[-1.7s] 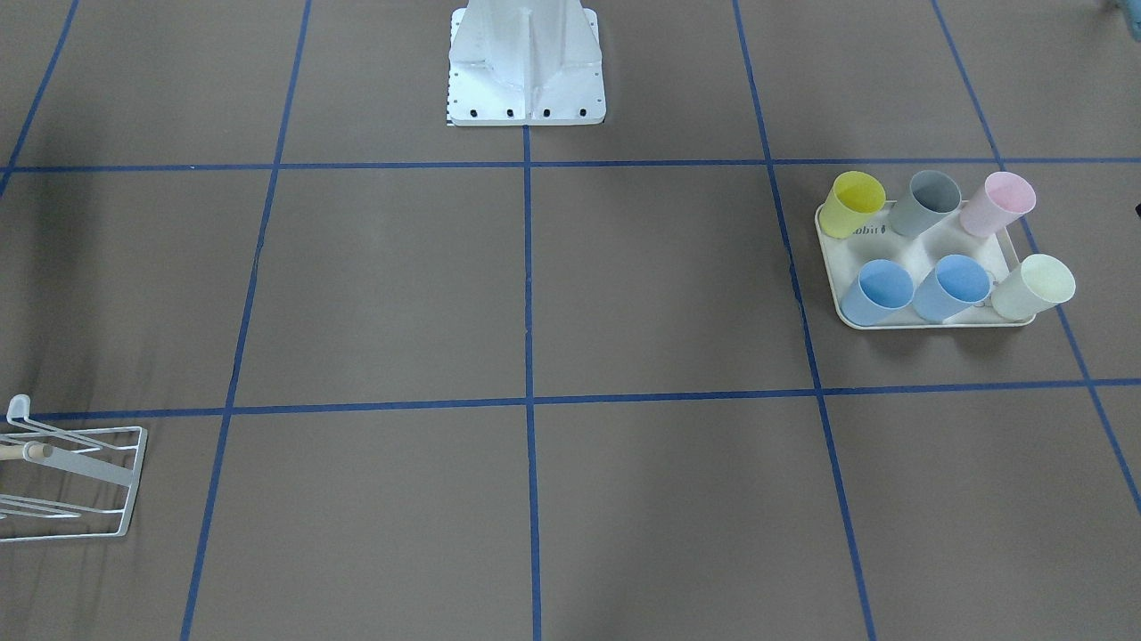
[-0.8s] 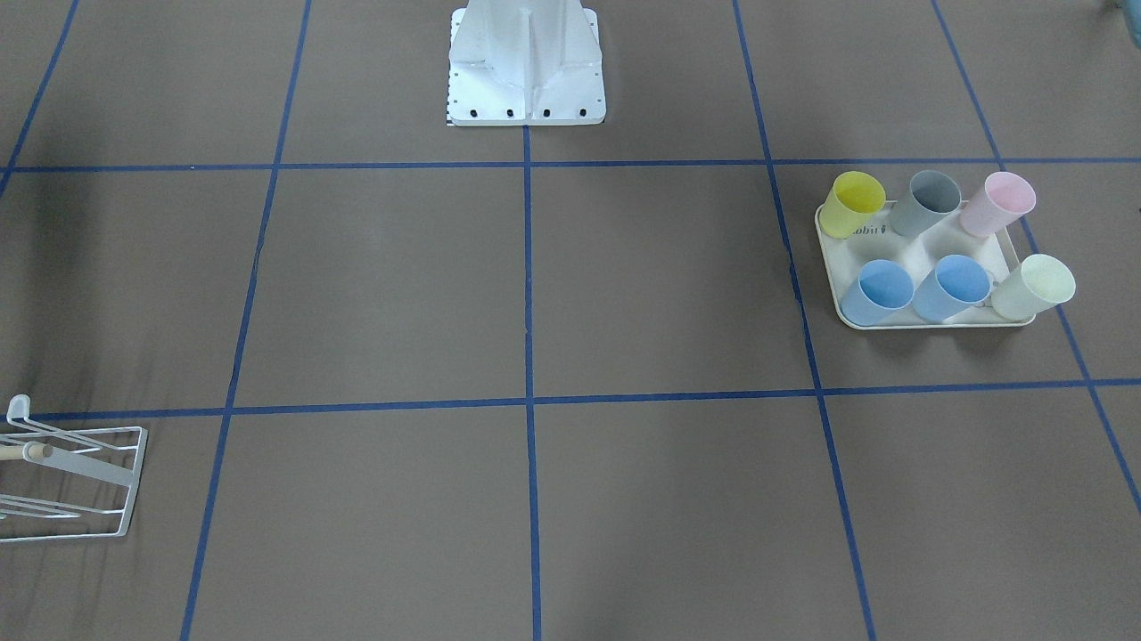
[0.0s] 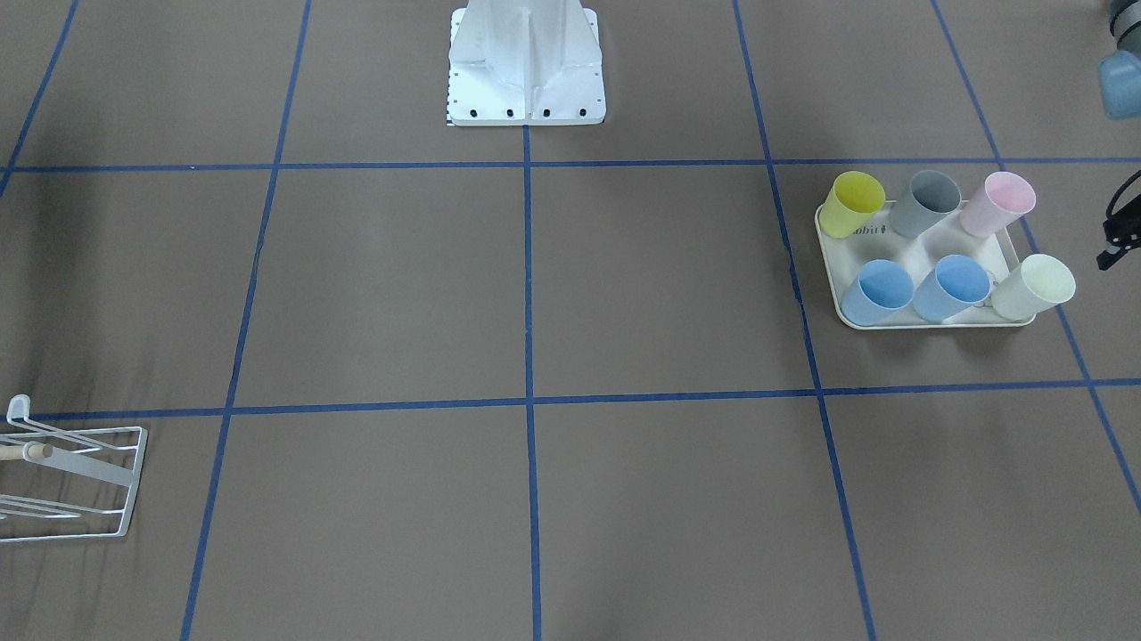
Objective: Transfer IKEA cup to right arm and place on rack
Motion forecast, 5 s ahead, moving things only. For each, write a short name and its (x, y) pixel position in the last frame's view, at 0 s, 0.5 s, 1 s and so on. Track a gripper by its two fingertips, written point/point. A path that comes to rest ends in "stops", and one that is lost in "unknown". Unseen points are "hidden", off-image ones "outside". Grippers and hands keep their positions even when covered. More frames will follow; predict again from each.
white cup: (1032, 287) (1031, 287) (1031, 287) (1028, 289) (1042, 283) (1039, 257) (826, 206) (613, 156) (481, 122) (477, 112) (459, 91)
robot's left gripper: outside/(1078, 278) (1117, 310)/(1053, 293) (1102, 308)/(1047, 293) (1065, 306)/(1046, 300) (1062, 293)/(1059, 293) (1123, 275)/(1121, 275) (968, 228)/(966, 228) (624, 184)/(623, 183) (502, 136)/(501, 135) (498, 129)/(498, 128) (481, 108)/(481, 106)
robot's right gripper: outside outside outside outside outside outside outside (198, 267)/(139, 285) (326, 173)/(294, 204) (364, 69)/(368, 114) (402, 43)/(410, 86)

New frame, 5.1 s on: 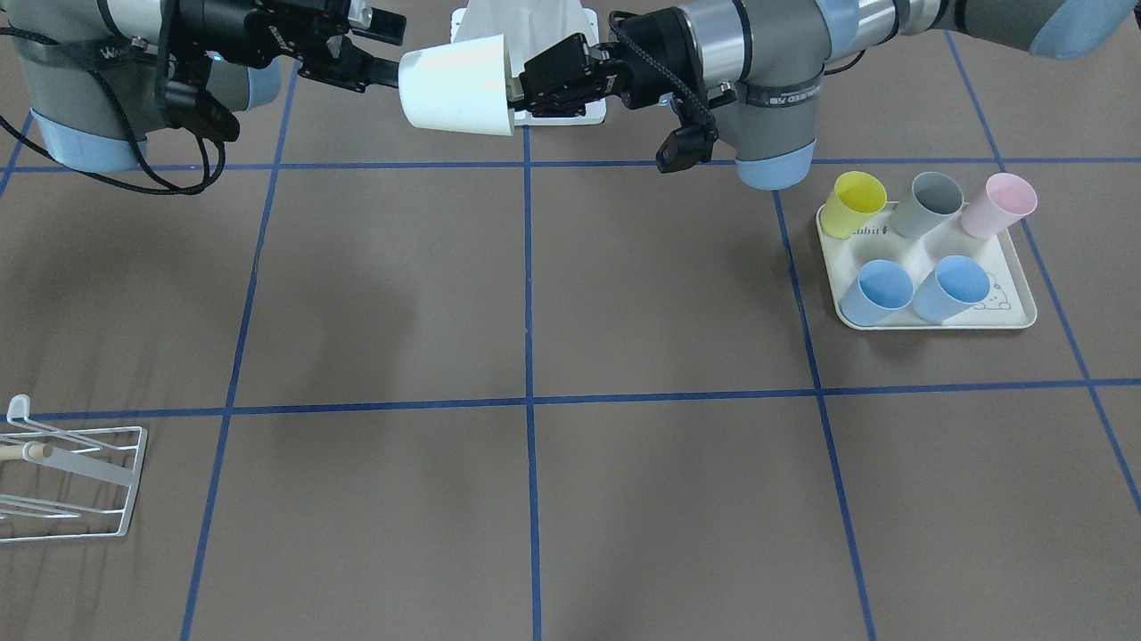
white cup: (456, 87) (444, 76) (437, 68) (437, 63) (429, 59) (406, 55) (320, 141) (198, 279) (80, 349) (24, 366) (18, 369)
robot's left gripper: (479, 106)/(479, 104) (467, 94)/(467, 93) (460, 84)/(460, 83) (459, 80)/(458, 79) (462, 83)/(459, 74) (485, 103)/(476, 67) (516, 151)/(503, 112) (546, 192)/(521, 152) (556, 205)/(530, 167) (564, 212)/(538, 178) (570, 215)/(545, 182)
robot's right gripper: (406, 41)/(413, 84) (407, 42)/(416, 85) (408, 43)/(418, 82) (414, 44)/(421, 75) (412, 41)/(419, 72) (393, 36)/(404, 68) (324, 82)/(335, 116) (221, 246)/(205, 268) (52, 327)/(5, 336) (10, 322)/outside (15, 334)/outside

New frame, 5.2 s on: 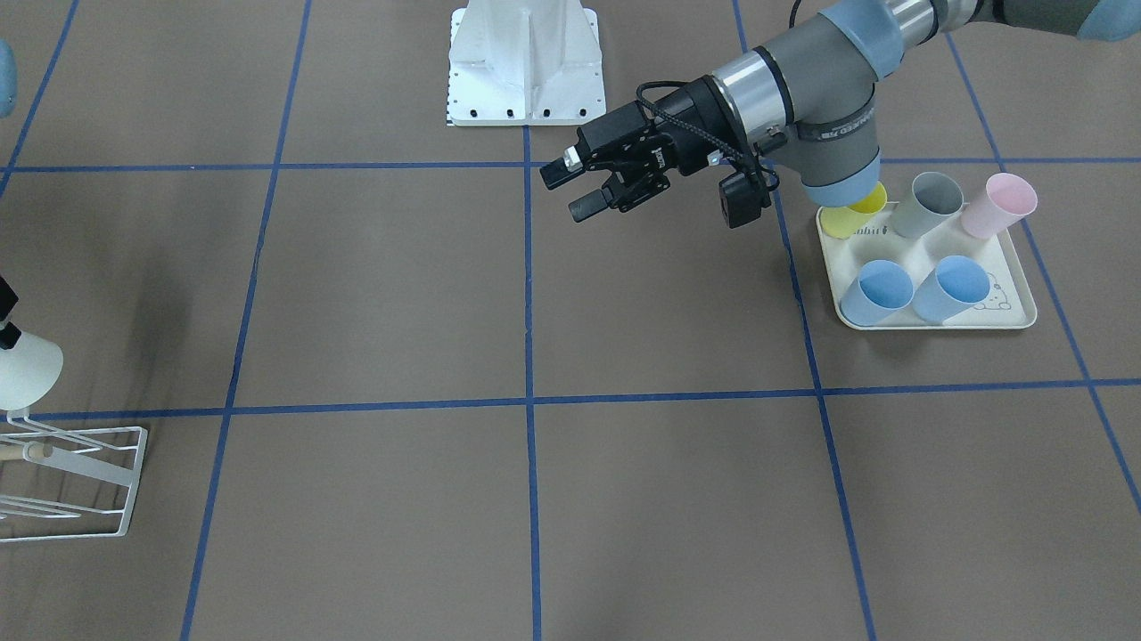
white cup: (16, 370) (13, 385) (11, 399) (33, 402) (48, 405) stops
robot's left gripper: (570, 215)/(544, 182) (569, 214)/(543, 181) (567, 212)/(542, 178) (568, 211)/(543, 176) (704, 260)/(675, 220) (922, 298)/(875, 259) (1066, 310)/(995, 283) (1081, 318)/(1011, 301) (1039, 304)/(982, 288) (1013, 300)/(963, 286) (972, 296)/(959, 293)
robot's right gripper: (10, 340)/outside (2, 358)/outside (4, 372)/outside (34, 376)/outside (62, 361)/outside (129, 339)/(53, 337) (138, 338)/(62, 336) stops

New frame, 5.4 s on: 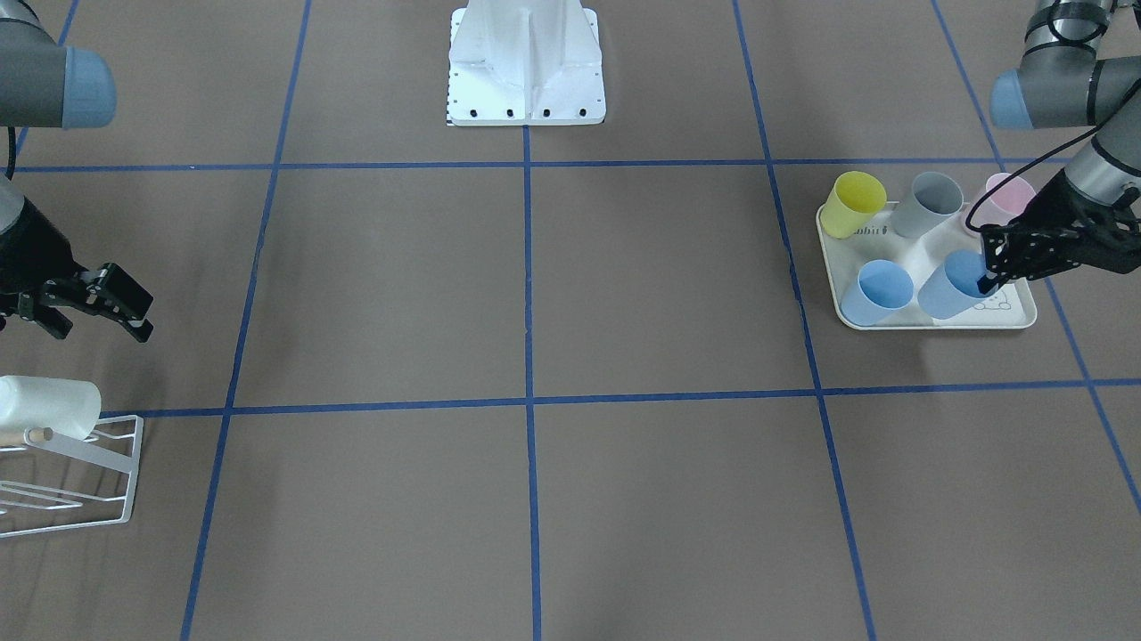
light blue cup: (957, 283) (941, 265) (922, 246) (767, 196) (613, 145) (532, 116) (530, 110) (506, 101) (476, 91) (467, 86) (462, 83)
robot's left gripper: (984, 292)/(982, 291) (1034, 282)/(1032, 281) (949, 250)/(948, 250) (696, 205)/(695, 204) (566, 145)/(565, 144) (568, 126)/(568, 125) (553, 122)/(553, 121) (513, 112)/(513, 111) (493, 104)/(494, 103) (485, 101)/(485, 100) (481, 96)/(481, 96)
robot's right gripper: (143, 334)/(68, 332) (146, 334)/(70, 332) (209, 318)/(138, 315) (343, 255)/(281, 252) (425, 128)/(380, 148) (409, 67)/(402, 106) (383, 72)/(398, 117) (391, 73)/(409, 120) (416, 62)/(430, 109) (427, 61)/(441, 107) (437, 66)/(448, 104)

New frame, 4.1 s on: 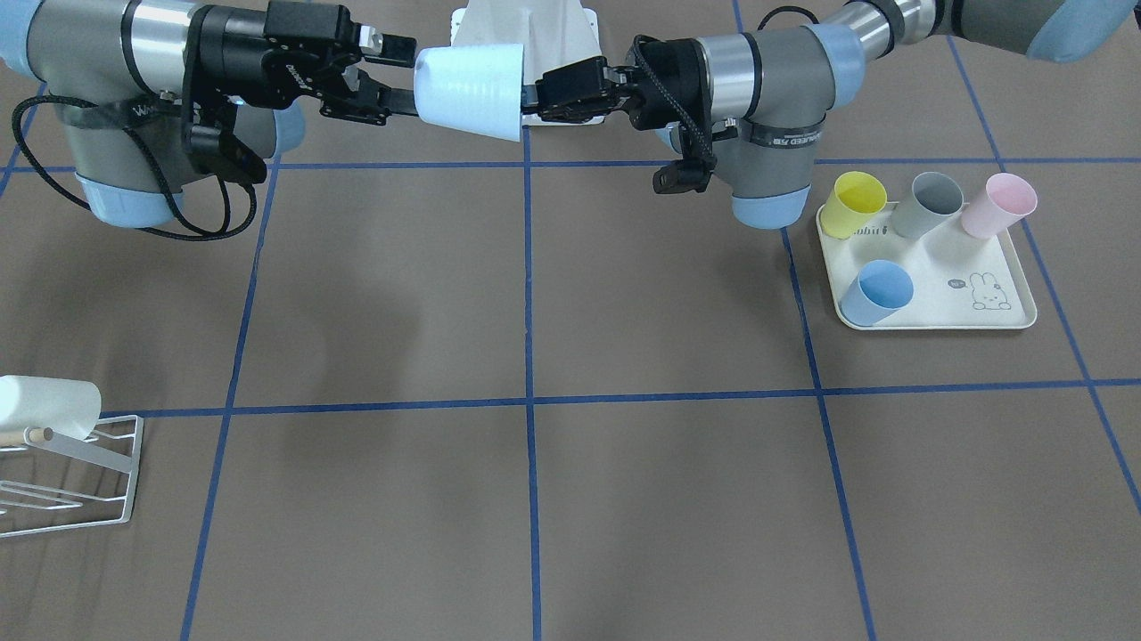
light blue cup: (471, 89) (466, 86) (461, 83) (460, 78) (456, 77) (380, 162) (305, 246) (129, 307) hidden hidden hidden
robot's left gripper: (491, 104)/(491, 103) (484, 100)/(484, 99) (481, 95)/(481, 94) (480, 91)/(480, 90) (494, 104)/(495, 83) (534, 143)/(537, 118) (560, 174)/(562, 147) (568, 203)/(567, 177) (572, 216)/(570, 191) (577, 218)/(574, 190) (583, 230)/(571, 199)
robot's right gripper: (418, 61)/(432, 108) (428, 62)/(442, 107) (440, 67)/(450, 103) (440, 62)/(450, 96) (437, 56)/(448, 92) (410, 76)/(421, 113) (314, 207)/(306, 232) (118, 297)/(93, 309) outside outside outside

